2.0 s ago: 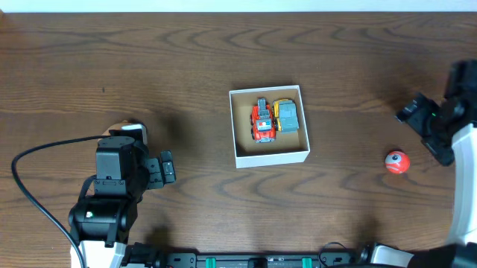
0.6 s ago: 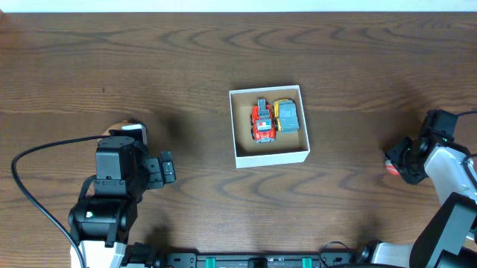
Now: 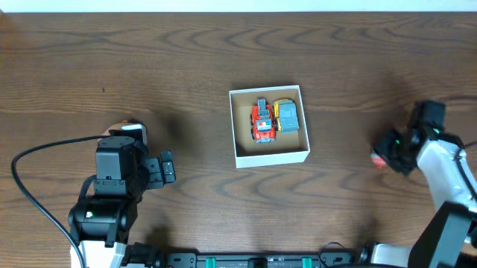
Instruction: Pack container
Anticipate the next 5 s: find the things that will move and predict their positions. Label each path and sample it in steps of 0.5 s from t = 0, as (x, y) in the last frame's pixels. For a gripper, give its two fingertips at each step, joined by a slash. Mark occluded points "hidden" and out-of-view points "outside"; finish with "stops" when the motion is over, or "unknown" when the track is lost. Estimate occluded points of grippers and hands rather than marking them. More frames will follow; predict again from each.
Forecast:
red ball: (382, 156) (299, 94) (251, 104) (248, 113) (245, 122) (244, 124) (244, 124) (244, 124) (244, 124) (244, 124) hidden
robot's left gripper: (128, 160)/(168, 156) (128, 160)/(168, 156) (128, 160)/(168, 155) (128, 160)/(168, 155) (128, 160)/(168, 155) (128, 160)/(168, 155) (123, 165)/(162, 157) (118, 178)/(153, 163) (130, 183)/(159, 174) (138, 181)/(155, 176) (141, 159)/(158, 155)
robot's right gripper: (378, 150)/(387, 159) (292, 96)/(304, 94) (245, 108)/(255, 103) (243, 116)/(253, 111) (235, 111)/(255, 102) (245, 99)/(259, 94) (359, 73)/(396, 88) (363, 100)/(396, 116) stops

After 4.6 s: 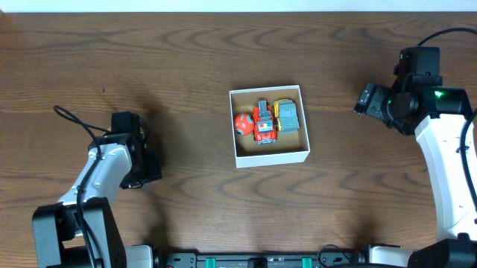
multicoloured puzzle cube: hidden hidden (257, 124) (286, 134) (289, 134) (284, 138) (280, 143) (279, 147) (279, 151) stops
robot's left gripper: (138, 180)/(155, 175) (147, 144)/(165, 141) (249, 125)/(264, 137) (274, 129)/(285, 144) (277, 126)/(288, 141) (272, 131)/(286, 149) (271, 128)/(285, 146) (237, 112)/(255, 125) (232, 139)/(239, 143) (237, 142)/(243, 146) (247, 146)/(249, 146)
robot's right gripper: (362, 102)/(396, 117) (362, 102)/(396, 117) (361, 102)/(396, 118) (361, 104)/(395, 119) (361, 104)/(395, 119) (361, 105)/(396, 120) (361, 105)/(395, 120) (361, 105)/(396, 120) (361, 105)/(396, 120) (339, 111)/(370, 119) (332, 119)/(362, 126)

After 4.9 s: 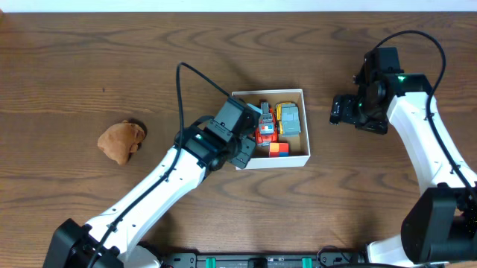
multicoloured puzzle cube: (279, 151) (279, 153) (279, 154) (277, 155) (275, 156) (274, 158) stops
white cardboard box: (271, 129) (270, 131) (269, 133) (267, 134) (264, 135) (264, 136) stops
red toy fire truck: (266, 124) (265, 125) (265, 127) hidden hidden hidden hidden hidden hidden (257, 135) (257, 135)
yellow and grey toy truck: (288, 119) (288, 121) (287, 122) (284, 123) (281, 124) (281, 126) stops
robot's left gripper: (243, 144)/(244, 145) (257, 148)/(259, 149) (262, 150)/(263, 150) (265, 153)/(265, 153) (278, 151)/(279, 152) (283, 155)/(283, 155) (278, 150)/(282, 155) (263, 144)/(272, 155) (242, 136)/(254, 148) (119, 128)/(157, 125) (106, 146)/(141, 140)
robot's right gripper: (332, 118)/(363, 125) (326, 125)/(356, 132) (316, 136)/(345, 141) (306, 135)/(335, 138) (301, 136)/(329, 139) (301, 136)/(329, 139) (300, 136)/(329, 139) (300, 136)/(329, 139) (303, 135)/(332, 137) (337, 123)/(369, 134) (337, 125)/(370, 135)

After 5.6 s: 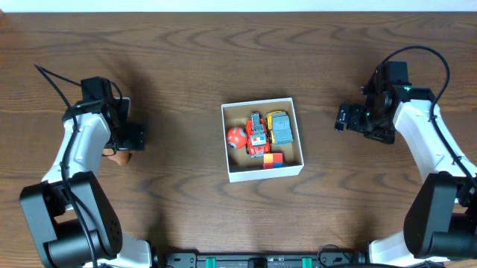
brown plush animal: (121, 142) (125, 143) (167, 121) (222, 129) (259, 141) (267, 157) (269, 158) (254, 164) (255, 163) (254, 164) (253, 166)
robot's left gripper: (109, 143)/(139, 143) (124, 142)/(127, 142) (160, 124)/(163, 125) (241, 141)/(243, 143) (249, 149)/(251, 150) (251, 159)/(262, 171) (252, 153)/(263, 165) (249, 139)/(262, 153) (249, 142)/(254, 147) (249, 160)/(249, 161) (249, 178)/(250, 178)

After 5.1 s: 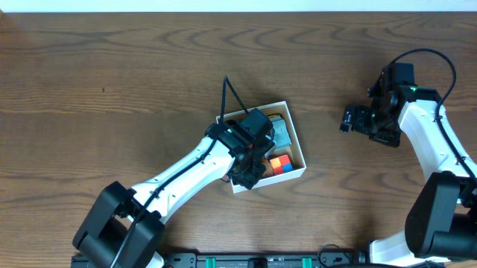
red ball: hidden hidden (235, 147) (235, 147) (235, 147) (236, 144) (237, 139) stops
robot's left gripper: (249, 178)/(250, 178) (243, 160)/(243, 161) (219, 126)/(220, 126) (195, 118)/(196, 118) (218, 127)/(219, 127) (222, 130)/(222, 130) (226, 118)/(227, 118) (231, 109)/(231, 109) (204, 87)/(224, 91) (119, 73)/(159, 67) (101, 93)/(143, 84)
robot's right gripper: (342, 127)/(375, 139) (342, 127)/(375, 139) (343, 121)/(375, 132) (339, 120)/(368, 126) (338, 121)/(369, 127) (337, 123)/(369, 129) (337, 123)/(369, 129) (337, 123)/(369, 129) (340, 115)/(372, 120) (344, 58)/(382, 59) (366, 59)/(410, 63)

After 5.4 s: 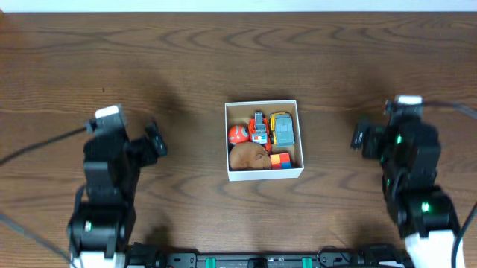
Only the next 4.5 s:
robot's left gripper: (112, 131)/(153, 120) (109, 140)/(150, 129) (110, 140)/(151, 128) (111, 140)/(151, 128) (111, 140)/(151, 129) (111, 140)/(151, 129) (111, 140)/(151, 129) (114, 162)/(155, 154) (114, 150)/(155, 145) (123, 151)/(164, 151)
robot's right gripper: (362, 115)/(406, 119) (360, 144)/(403, 147) (360, 150)/(402, 154) (352, 165)/(393, 166) (344, 150)/(387, 146) stops

